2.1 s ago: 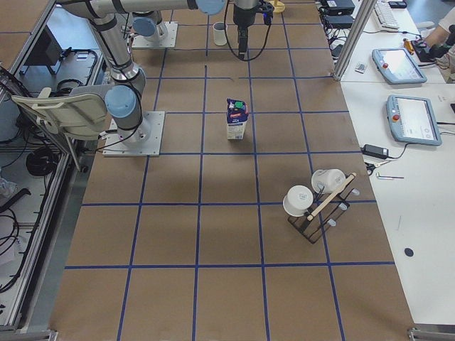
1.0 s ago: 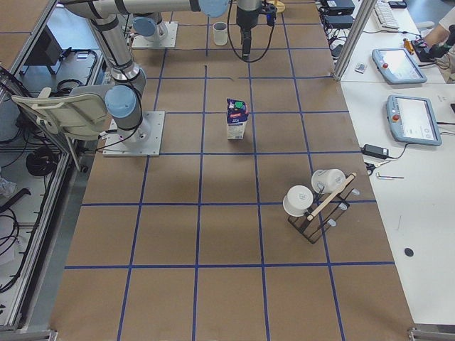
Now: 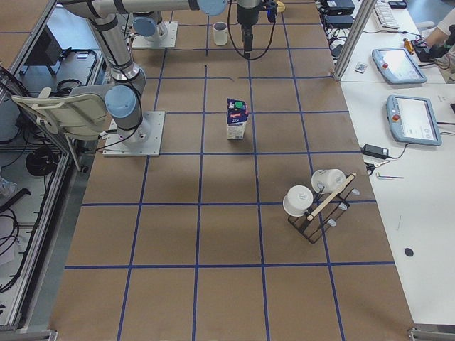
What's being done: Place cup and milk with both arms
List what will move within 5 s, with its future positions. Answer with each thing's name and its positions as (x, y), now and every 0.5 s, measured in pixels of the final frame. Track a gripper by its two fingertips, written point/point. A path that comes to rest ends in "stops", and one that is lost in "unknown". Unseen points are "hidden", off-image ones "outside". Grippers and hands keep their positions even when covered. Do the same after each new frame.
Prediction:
robot's left gripper: outside outside outside outside outside/(238, 7) (222, 18)/(222, 28) (219, 29)/(218, 37) (218, 34)/(218, 36) (225, 32)/(225, 33) (225, 44)/(225, 45) (224, 62)/(224, 62)
robot's right gripper: (245, 43)/(247, 58) (246, 43)/(247, 58) (246, 44)/(248, 59) (245, 46)/(247, 61) (245, 47)/(247, 62) (247, 52)/(248, 67) (251, 69)/(250, 84) (248, 82)/(247, 97) (245, 90)/(244, 105) (242, 94)/(244, 109) (241, 100)/(243, 115)

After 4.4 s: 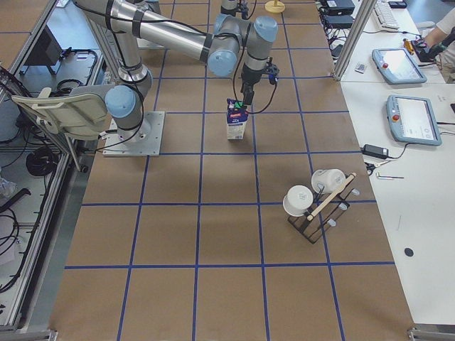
blue and white milk carton: (237, 119) (237, 119) (237, 119) (237, 119) (237, 119) (237, 119) (237, 120) (238, 119) (243, 105) (243, 94) (238, 86)
robot's left gripper: (226, 42)/(226, 42) (223, 60)/(224, 60) (222, 70)/(222, 71) (226, 63)/(227, 69) (240, 31)/(241, 41) outside/(245, 7) outside outside outside outside outside
robot's right gripper: (243, 94)/(244, 108) (241, 100)/(243, 114) (243, 102)/(245, 116) (244, 103)/(245, 115) (243, 104)/(244, 114) (241, 104)/(241, 114) (240, 104)/(240, 114) (240, 106)/(240, 112) (249, 94)/(248, 100) (246, 76)/(246, 82) (238, 67)/(238, 72)

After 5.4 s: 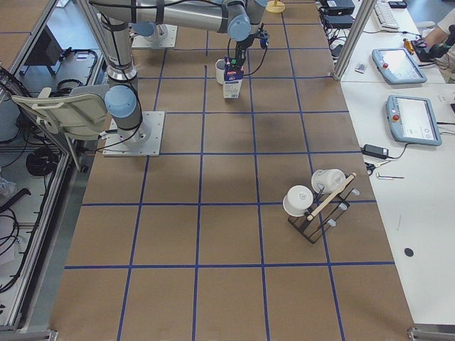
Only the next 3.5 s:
robot's right gripper: (235, 65)/(236, 70) (235, 62)/(235, 68) (236, 62)/(236, 67) (239, 59)/(239, 69) (246, 53)/(246, 66) (244, 52)/(245, 64) (240, 52)/(241, 64) (236, 51)/(238, 63)

